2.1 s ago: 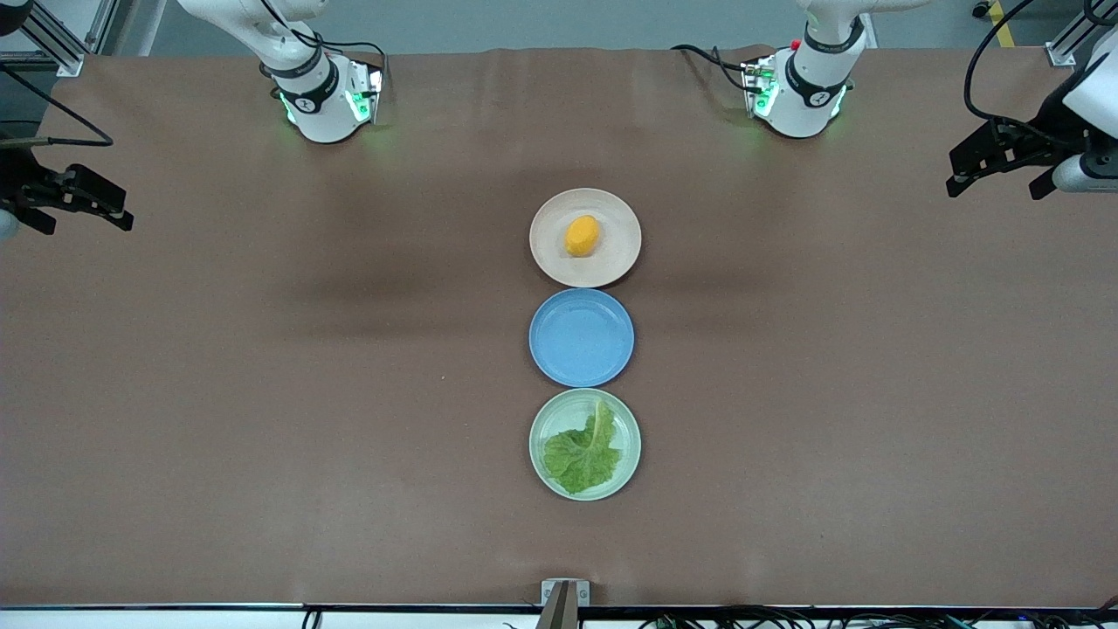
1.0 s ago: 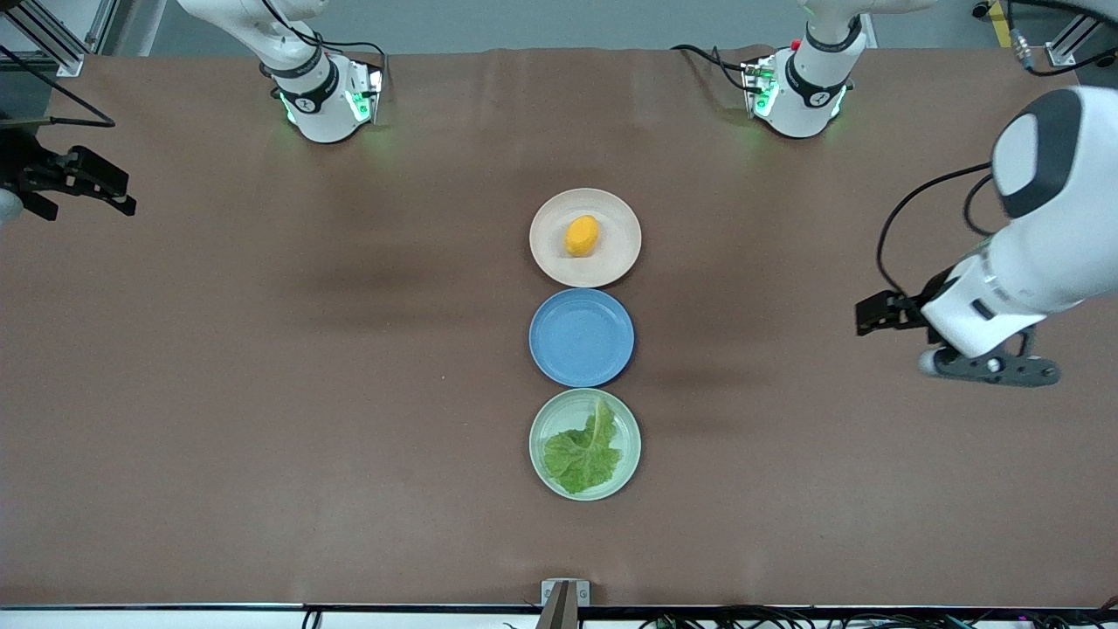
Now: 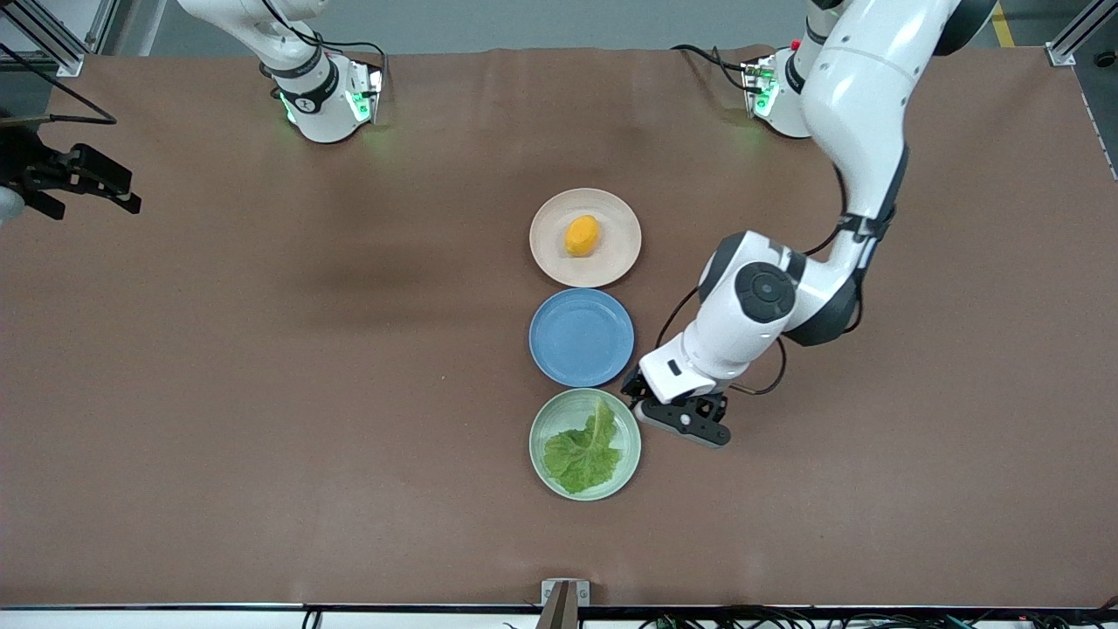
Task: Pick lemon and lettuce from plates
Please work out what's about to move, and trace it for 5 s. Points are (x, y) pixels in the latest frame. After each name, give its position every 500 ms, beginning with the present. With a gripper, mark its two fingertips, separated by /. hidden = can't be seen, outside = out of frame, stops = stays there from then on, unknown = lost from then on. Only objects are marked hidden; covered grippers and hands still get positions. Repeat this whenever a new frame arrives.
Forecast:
green lettuce leaf: (583, 451) (583, 451) (583, 451) (583, 451) (577, 455) (572, 459) (634, 458) (708, 456) (782, 454) (815, 448) (849, 441)
robot's left gripper: (634, 405)/(684, 425) (590, 416)/(629, 433) (578, 415)/(606, 428) (581, 416)/(603, 427) (588, 420)/(597, 425) (589, 429)/(591, 430) (589, 438)/(591, 439) (670, 433)/(672, 434) (801, 420)/(802, 421) (867, 415)/(868, 415) (859, 412)/(886, 418)
robot's right gripper: (66, 213)/(136, 208) (57, 213)/(127, 208) (111, 244)/(174, 240) (231, 226)/(289, 235) (388, 205)/(439, 224) (512, 199)/(552, 222) (542, 229)/(580, 253) (555, 237)/(592, 258) (561, 233)/(598, 253) (567, 231)/(601, 249) (562, 240)/(586, 254)

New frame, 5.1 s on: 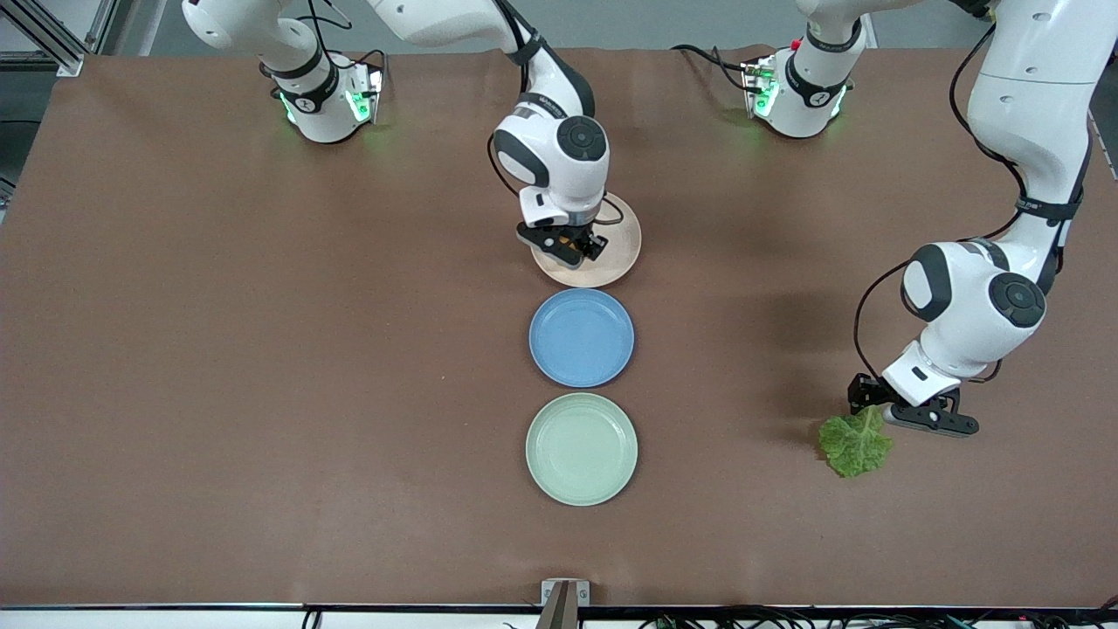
yellow lemon: hidden (471, 288) (350, 339) (314, 369) (312, 383) stops
robot's left gripper: (856, 412)/(889, 419) (892, 402)/(948, 411) (936, 335)/(1000, 339) (970, 282)/(1040, 286) (978, 232)/(1053, 236) (963, 222)/(1041, 229) (935, 218)/(1011, 215) (961, 217)/(1035, 212) (969, 216)/(1044, 211) (954, 211)/(1030, 210) (940, 204)/(1016, 205)
robot's right gripper: (557, 243)/(581, 257) (459, 285)/(488, 297) (334, 342)/(365, 346) (298, 373)/(327, 374) (296, 389)/(326, 388) (295, 392)/(326, 392) (272, 389)/(320, 388) (211, 367)/(267, 365) (132, 321)/(192, 320) (118, 309)/(180, 310) (107, 294)/(170, 296)

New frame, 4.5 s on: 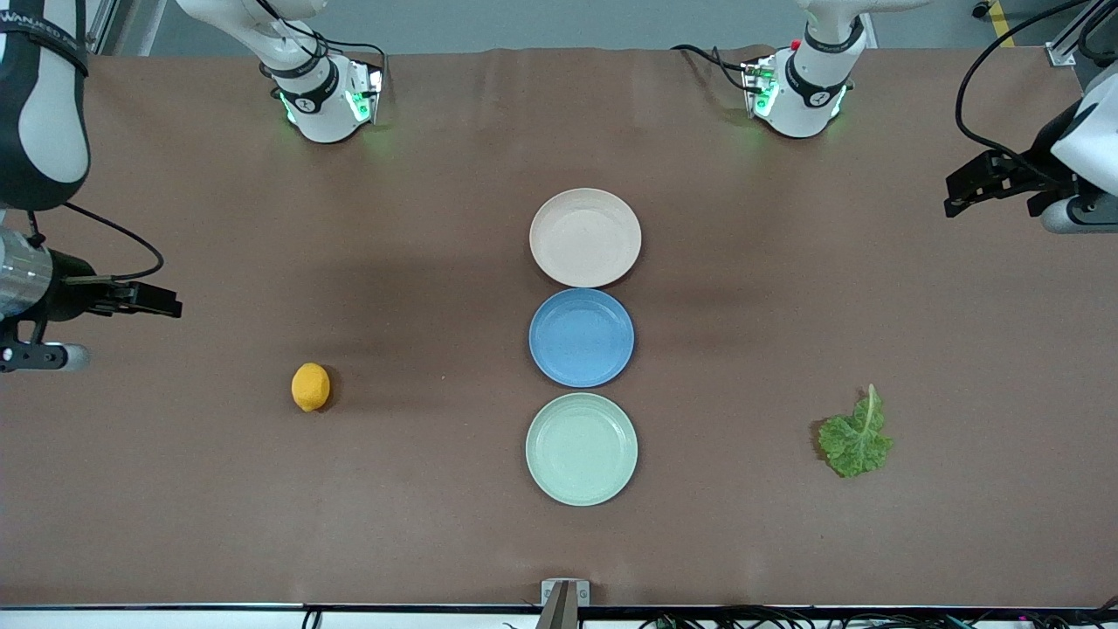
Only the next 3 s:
robot's right gripper: (115, 309)/(177, 310) (107, 293)/(170, 296) (100, 265)/(163, 267) (108, 241)/(169, 243) (102, 232)/(165, 233) (93, 219)/(157, 220) (92, 221)/(156, 221)

